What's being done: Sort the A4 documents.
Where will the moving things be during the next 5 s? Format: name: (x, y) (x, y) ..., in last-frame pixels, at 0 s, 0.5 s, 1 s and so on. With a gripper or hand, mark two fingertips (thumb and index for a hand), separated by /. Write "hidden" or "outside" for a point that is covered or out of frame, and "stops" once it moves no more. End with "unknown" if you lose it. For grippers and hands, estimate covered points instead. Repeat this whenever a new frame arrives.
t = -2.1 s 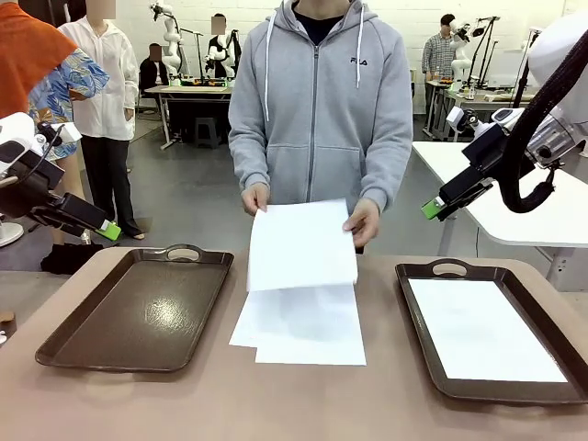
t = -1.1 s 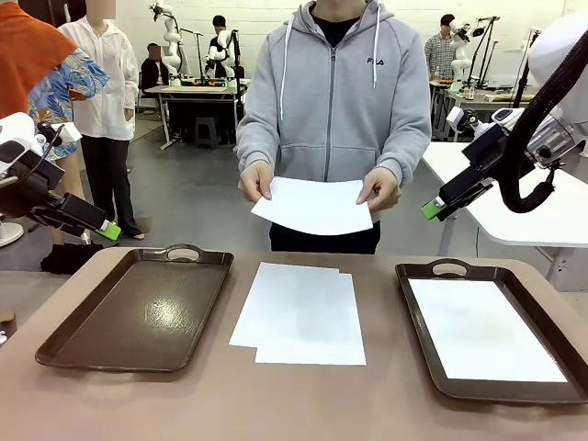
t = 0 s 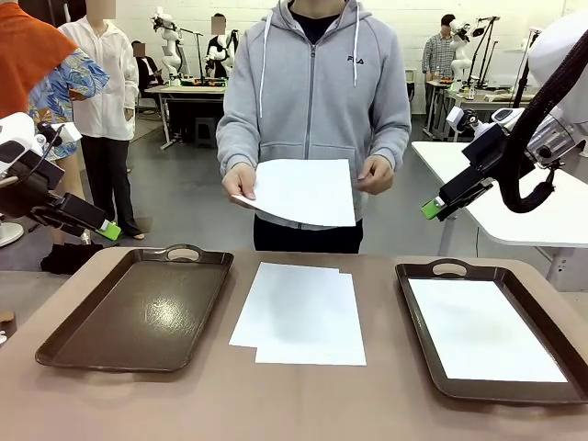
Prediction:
hand on the right: (359, 178)/(358, 186) (426, 223)/(439, 243) (467, 250)/(488, 278) (469, 252)/(488, 279) (468, 252)/(487, 279) (466, 249)/(486, 276) (467, 248)/(487, 275) stops
robot's right gripper: (437, 218)/(424, 215) (437, 218)/(424, 215) (437, 218)/(424, 215) (437, 218)/(424, 215) (437, 218)/(424, 215) (437, 218)/(424, 215) (433, 215)/(420, 209) (399, 202)/(390, 181) (367, 210)/(362, 179) (353, 208)/(349, 174) (342, 212)/(338, 178)

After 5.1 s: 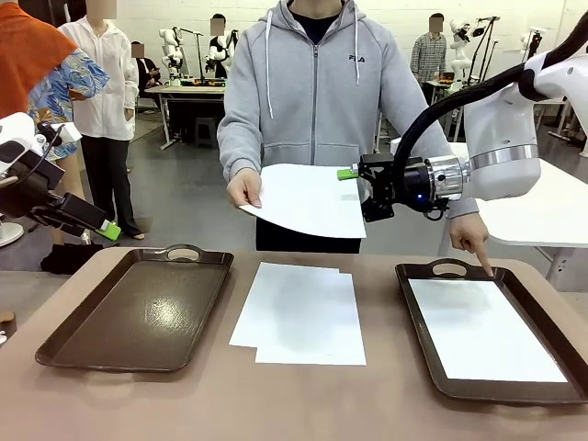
white paper sheet: (309, 200) (308, 199) (307, 197) (309, 197) (314, 202) (320, 206) (324, 210) (322, 210) (322, 209) (374, 228) (438, 273)
hand on the left: (259, 207)/(248, 208) (258, 205)/(247, 206) (258, 204)/(247, 205) (259, 206)/(248, 207) (259, 221)/(249, 223) (260, 236)/(250, 239) (259, 248)/(250, 252) (255, 249)/(246, 253) stops
robot's right gripper: (341, 211)/(337, 177) (335, 208)/(333, 177) (328, 202)/(327, 187) (330, 195)/(330, 194) (331, 194)/(331, 194) (330, 195)/(330, 195) (331, 195)/(331, 194) (331, 195)/(331, 194) (333, 195)/(333, 194) (398, 206)/(398, 205) (442, 249)/(442, 248)

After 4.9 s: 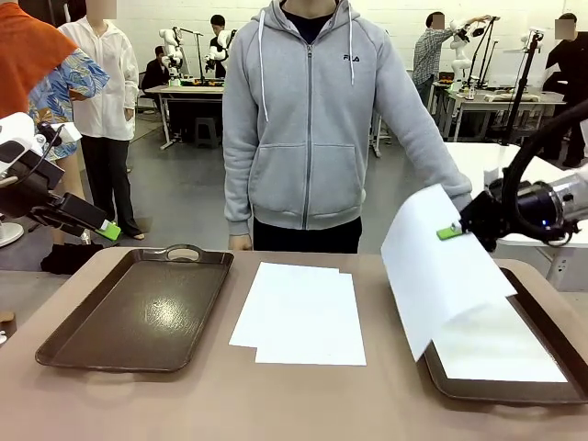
white paper sheet: (435, 266) (451, 297) (472, 316) (477, 318) (481, 320) (483, 321) (485, 324) (485, 326) stops
hand on the right: (469, 251)/(488, 277) (468, 248)/(488, 274) (466, 245)/(487, 270) (465, 244)/(486, 268) (465, 243)/(485, 265) (464, 242)/(484, 262) (466, 239)/(486, 260) (467, 238)/(488, 261) (425, 239)/(440, 256) (372, 240)/(378, 249) (359, 245)/(364, 251)
robot's right gripper: (437, 237)/(437, 236) (460, 271)/(460, 271) (487, 297)/(487, 296) (487, 296)/(486, 296) (497, 305)/(496, 304) (501, 308)/(495, 303) (514, 308)/(497, 296) (527, 310)/(501, 292) stops

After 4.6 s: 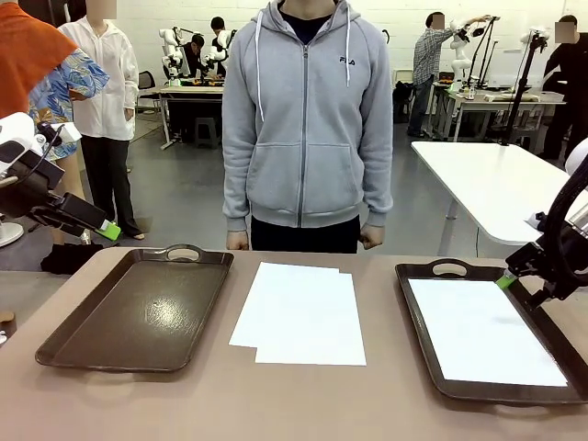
white paper sheet: (288, 306) (288, 306) (288, 306) (288, 306) (288, 306) (288, 306) (288, 306) (288, 306) (288, 305) (287, 302) (295, 284)
hand on the left: (246, 247)/(240, 250) (248, 248)/(240, 251) (248, 248)/(241, 251) (249, 248)/(242, 252) (249, 248)/(242, 251) (249, 248)/(242, 251) (255, 246)/(244, 252) (261, 245)/(246, 253) (267, 249)/(247, 259) (273, 274)/(241, 283) (271, 252)/(252, 257)
hand on the right: (361, 241)/(366, 248) (358, 246)/(363, 251) (358, 247)/(364, 253) (359, 246)/(365, 253) (359, 247)/(365, 253) (359, 247)/(365, 253) (355, 249)/(363, 258) (350, 251)/(362, 264) (345, 255)/(360, 271) (336, 265)/(355, 286) (340, 258)/(348, 283)
robot's right gripper: (530, 308)/(501, 289) (531, 308)/(501, 290) (531, 307)/(502, 288) (538, 233)/(508, 230) (477, 199)/(462, 207) (494, 211)/(487, 219) (497, 220)/(496, 225) stops

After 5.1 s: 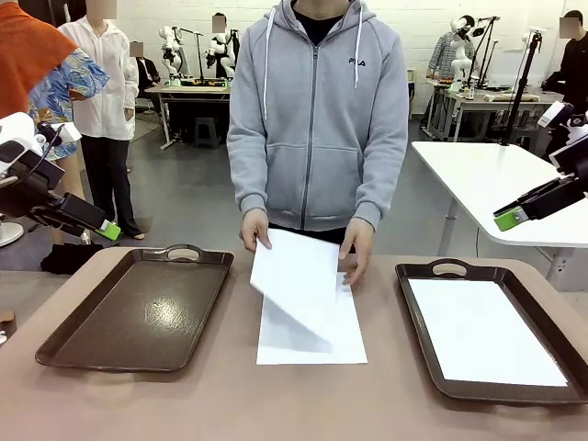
white paper sheet: (297, 280) (313, 233) (321, 220) (318, 214) (316, 207) (316, 208) (319, 210) (323, 211) (324, 210) (320, 208) (317, 204)
hand on the left: (270, 247)/(254, 252) (282, 213)/(266, 217) (281, 198)/(268, 206) (267, 183)/(253, 187) (203, 123)/(187, 110) (178, 182)/(161, 186) (182, 234)/(166, 254) (182, 233)/(167, 253) (179, 236)/(164, 256) stops
hand on the right: (341, 257)/(346, 282) (354, 226)/(364, 232) (363, 216)/(374, 219) (362, 211)/(372, 213) (362, 209)/(374, 211) (361, 210)/(374, 212) (363, 211)/(376, 214) (367, 210)/(379, 213) (366, 207)/(378, 209) (362, 204)/(375, 206) (359, 201)/(372, 203)
robot's left gripper: (117, 236)/(85, 233) (117, 236)/(85, 233) (117, 236)/(85, 233) (117, 236)/(85, 233) (117, 236)/(85, 233) (117, 236)/(85, 233) (117, 236)/(85, 233) (117, 236)/(85, 233) (117, 236)/(85, 233) (131, 231)/(101, 230) (175, 191)/(146, 201)

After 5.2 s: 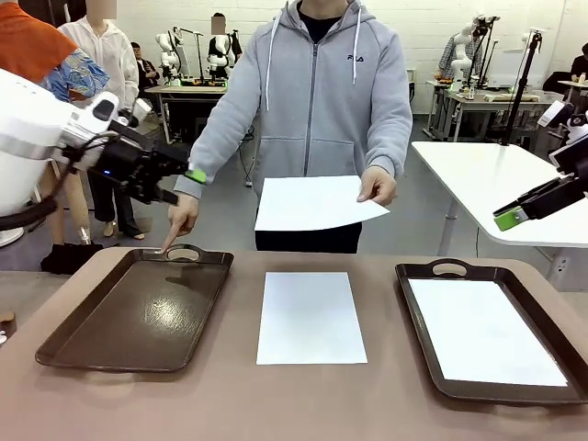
white paper sheet: (315, 203) (313, 203) (311, 204) (313, 205) (314, 206) (313, 203) (314, 202) (312, 207) (303, 212) (296, 216) (279, 225)
hand on the right: (358, 200)/(371, 202) (357, 201)/(370, 203) (356, 201)/(368, 204) (358, 202)/(370, 205) (359, 203)/(371, 206) (358, 201)/(371, 204) (360, 199)/(372, 203) (363, 205)/(372, 211) (362, 225)/(368, 230) (361, 241)/(364, 247) (359, 243)/(364, 250)
robot's left gripper: (200, 183)/(175, 202) (232, 175)/(220, 205) (260, 177)/(250, 210) (275, 180)/(268, 215) (281, 185)/(278, 208) (287, 193)/(286, 199) (287, 195)/(287, 196) stops

